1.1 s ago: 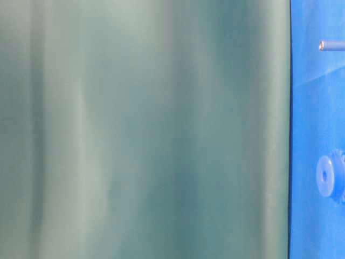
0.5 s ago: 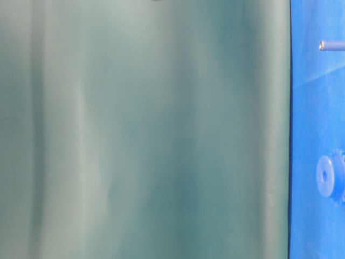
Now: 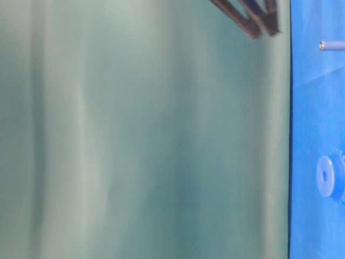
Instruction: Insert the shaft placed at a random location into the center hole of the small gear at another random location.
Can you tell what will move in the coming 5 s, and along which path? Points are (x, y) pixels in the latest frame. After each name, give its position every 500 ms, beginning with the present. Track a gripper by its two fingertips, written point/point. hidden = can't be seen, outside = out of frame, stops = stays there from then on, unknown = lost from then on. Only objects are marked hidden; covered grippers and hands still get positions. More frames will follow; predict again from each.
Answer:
light blue shaft with metal tip: (340, 46) (340, 46) (340, 47) (327, 51) (304, 54) (282, 63) (272, 124) (268, 176) (288, 180) (303, 179) (294, 180)
black robot gripper: (275, 35)/(257, 37) (316, 45)/(296, 47) (334, 48)/(326, 48) (319, 51)/(313, 50) (295, 53)/(290, 52) (272, 63)/(267, 62) (263, 124)/(258, 123) (258, 177)/(254, 175) (279, 182)/(274, 179) (295, 183)/(290, 181) (285, 183)/(281, 181)

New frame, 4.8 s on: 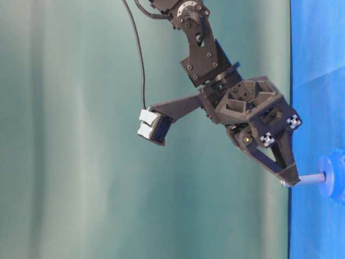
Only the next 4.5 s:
light blue shaft with metal tip: (303, 180) (280, 179) (300, 178) (322, 177) (329, 180) (333, 180) (336, 179) stops
black robot gripper: (295, 185)/(290, 182) (271, 182)/(267, 180) (291, 182)/(287, 180) (314, 179)/(309, 177) (322, 183)/(317, 180) (302, 179)/(297, 176) (278, 173)/(273, 171) (251, 156)/(246, 155) (217, 97)/(212, 99) (184, 40)/(178, 45)

